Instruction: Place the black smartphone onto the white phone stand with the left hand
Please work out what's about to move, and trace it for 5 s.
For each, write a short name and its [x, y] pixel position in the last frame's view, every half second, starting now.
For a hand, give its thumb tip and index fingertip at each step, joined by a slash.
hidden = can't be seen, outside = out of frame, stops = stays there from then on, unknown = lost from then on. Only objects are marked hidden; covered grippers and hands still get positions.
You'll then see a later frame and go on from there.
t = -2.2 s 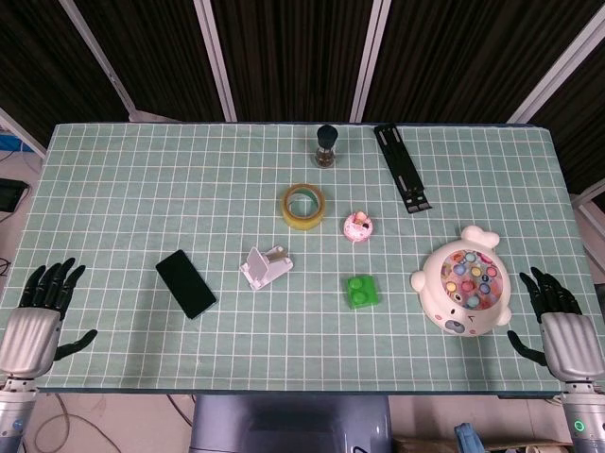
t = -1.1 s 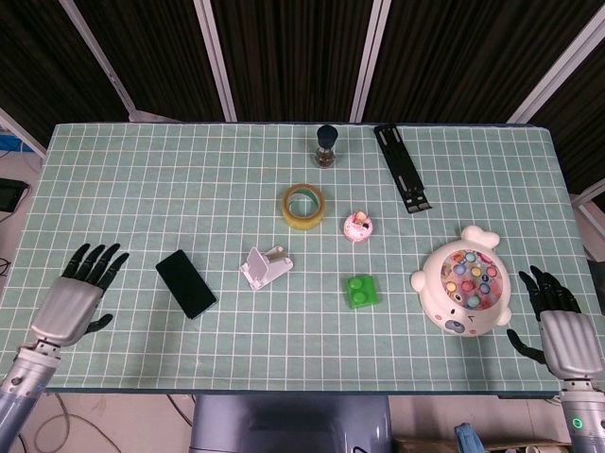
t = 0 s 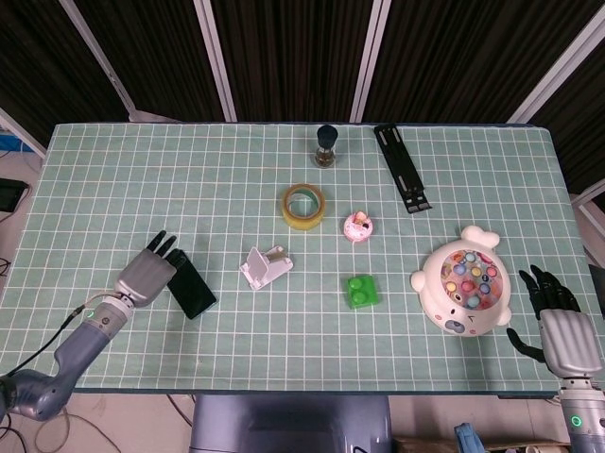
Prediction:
black smartphone: [186, 284] [186, 284] [185, 285] [184, 286] [183, 287] [189, 277] [211, 261] [244, 256] stops
left hand: [160, 288]/[179, 252] [170, 291]/[198, 264] [173, 294]/[202, 268] [174, 296]/[204, 271] [173, 296]/[202, 270] [182, 290]/[204, 258] [212, 280]/[219, 241] [251, 275]/[243, 238] [259, 277]/[249, 243] stops

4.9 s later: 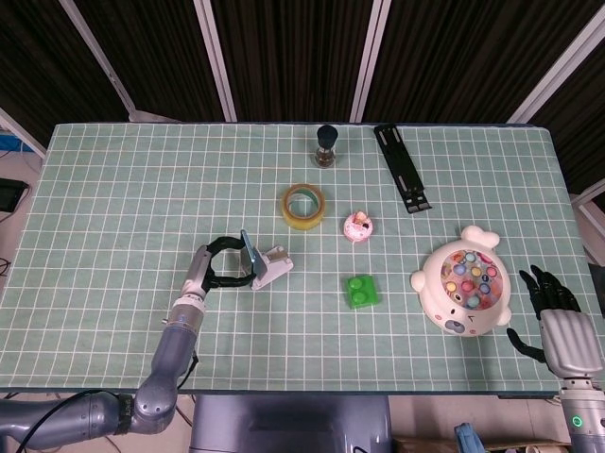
left hand: [254, 275]/[244, 243] [256, 277]/[247, 246] [254, 277]/[245, 246] [256, 277]/[247, 246] [258, 277]/[249, 246] [260, 278]/[252, 247] [261, 279]/[254, 248] [261, 278]/[254, 247] [259, 274]/[251, 244] [256, 276]/[245, 239] [255, 284]/[237, 233]

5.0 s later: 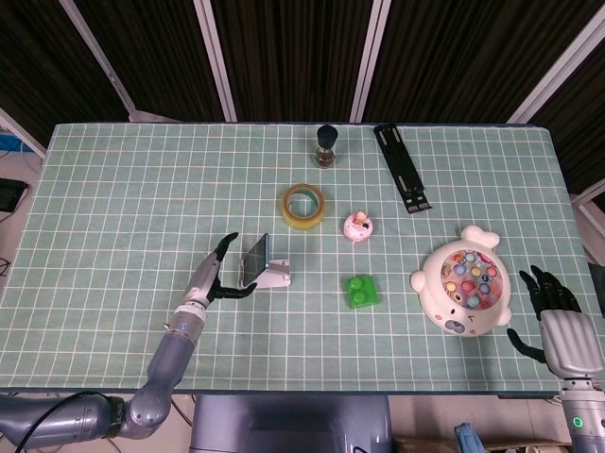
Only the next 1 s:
left hand: [255, 284]/[237, 233] [233, 292]/[215, 237] [147, 305]/[132, 241]

